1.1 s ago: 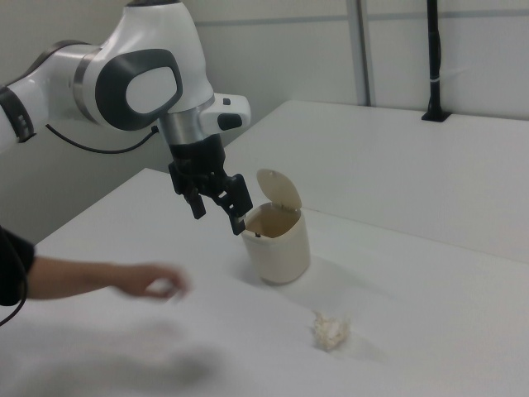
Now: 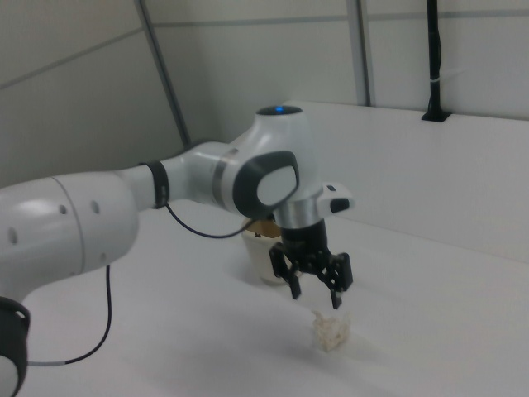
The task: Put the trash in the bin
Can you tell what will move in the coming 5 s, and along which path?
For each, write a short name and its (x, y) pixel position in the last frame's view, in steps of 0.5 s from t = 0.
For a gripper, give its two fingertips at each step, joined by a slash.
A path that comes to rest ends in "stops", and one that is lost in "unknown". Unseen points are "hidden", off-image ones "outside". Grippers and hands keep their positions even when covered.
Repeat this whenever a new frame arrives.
crumpled paper: (331, 332) (331, 332) (311, 296) (290, 261) (269, 226) hidden hidden hidden hidden hidden hidden
gripper: (337, 304)/(299, 296) (357, 328)/(334, 322) (356, 325)/(342, 322) (347, 300)/(346, 300) (286, 218)/(285, 218) (272, 186)/(271, 186) (280, 192)/(263, 191) (285, 200)/(248, 194) (244, 208)/(205, 200) (238, 224)/(204, 212) (246, 226)/(209, 215)

